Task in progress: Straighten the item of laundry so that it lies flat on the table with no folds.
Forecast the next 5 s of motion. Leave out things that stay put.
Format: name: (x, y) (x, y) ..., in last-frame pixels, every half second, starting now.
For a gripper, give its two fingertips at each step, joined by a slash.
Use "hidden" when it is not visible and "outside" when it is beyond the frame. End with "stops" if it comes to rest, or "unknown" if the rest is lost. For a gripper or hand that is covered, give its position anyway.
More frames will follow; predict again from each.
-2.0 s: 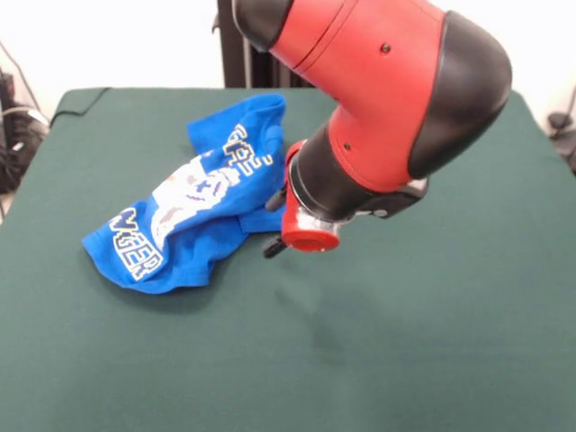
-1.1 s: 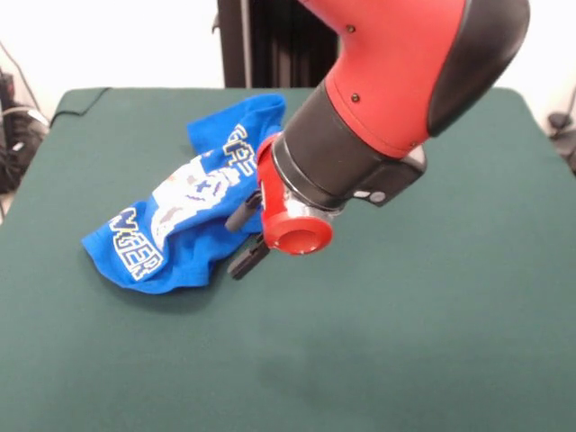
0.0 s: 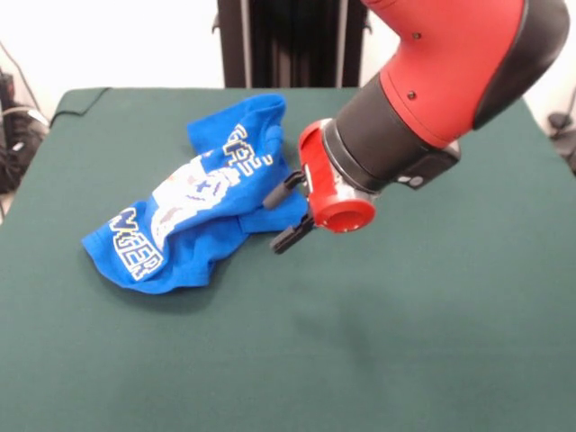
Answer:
gripper: (269, 240)/(265, 208) (258, 236)/(254, 205) (254, 246)/(250, 215) (252, 250)/(247, 219) (250, 254)/(244, 223) (249, 259)/(244, 228) (249, 265)/(243, 234) (248, 269)/(242, 238) (248, 272)/(242, 241) stops

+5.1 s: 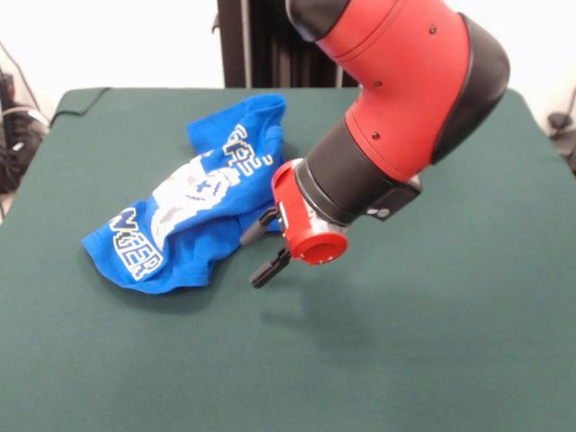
gripper: (248, 276)/(241, 246) (248, 279)/(241, 248) (247, 280)/(241, 250) (246, 281)/(240, 251) (246, 284)/(240, 254) (247, 284)/(241, 254) (250, 283)/(243, 253) (250, 266)/(245, 236) (251, 260)/(246, 230) (245, 256)/(241, 225) (244, 256)/(240, 225)

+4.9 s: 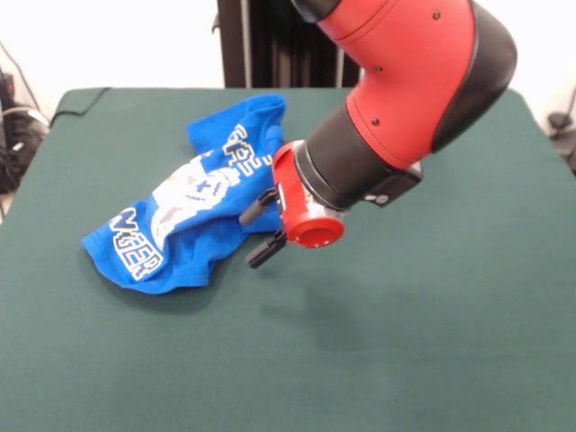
gripper: (245, 256)/(240, 225) (239, 254)/(234, 223) (234, 251)/(229, 220) (241, 229)/(238, 197) (271, 190)/(269, 157) (304, 184)/(300, 151) (328, 204)/(322, 172) (332, 226)/(325, 195) (323, 237)/(315, 207) (312, 218)/(307, 189) (301, 219)/(296, 190)

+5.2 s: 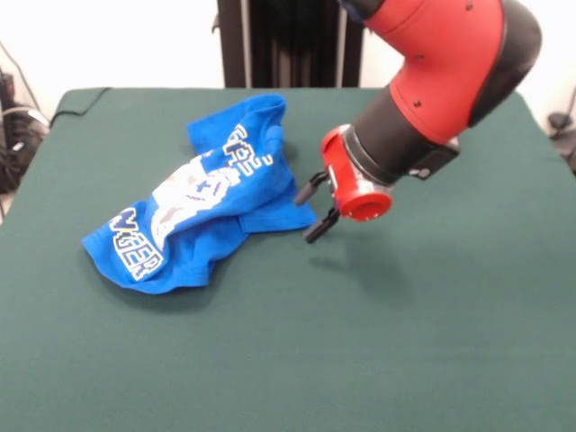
gripper: (301, 234)/(294, 207) (309, 250)/(301, 225) (307, 243)/(300, 218) (296, 232)/(291, 208) (288, 233)/(286, 224) (286, 230)/(286, 230) (287, 230)/(287, 230) (293, 240)/(286, 216) (293, 240)/(287, 216) (293, 232)/(287, 209) (284, 221)/(278, 196)

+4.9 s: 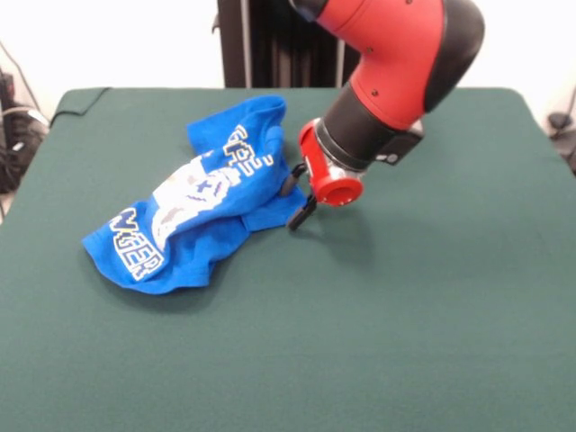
blue printed T-shirt: (204, 199) (204, 199) (204, 199) (205, 201) (206, 202) (208, 202) (212, 204) (219, 208) (224, 210) (228, 211) (241, 213)
gripper: (285, 221)/(279, 196) (279, 223)/(274, 199) (272, 233)/(267, 209) (270, 231)/(270, 231) (269, 232)/(269, 232) (271, 232)/(271, 232) (294, 234)/(294, 234) (317, 246)/(317, 246) (325, 250)/(325, 250) (325, 252)/(325, 252) (353, 251)/(353, 251)

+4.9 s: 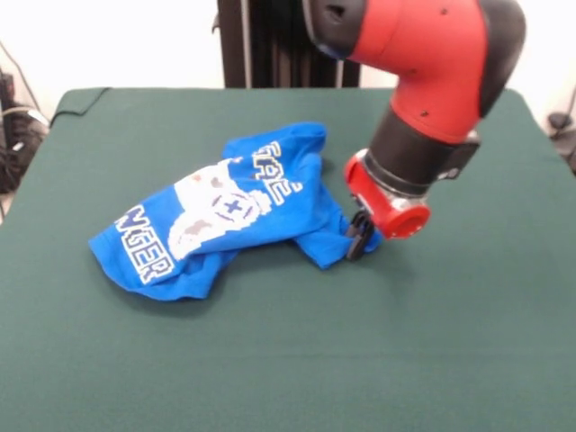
blue printed T-shirt: (236, 212) (262, 218) (272, 222) stops
gripper: (344, 252)/(344, 252) (379, 252)/(379, 252) (389, 258)/(389, 258) (388, 258)/(388, 258) (384, 259)/(384, 259) (382, 259)/(382, 259) (378, 260)/(378, 260) (376, 267)/(376, 267) (376, 270)/(376, 270) (378, 272)/(378, 272) (379, 274)/(379, 274)

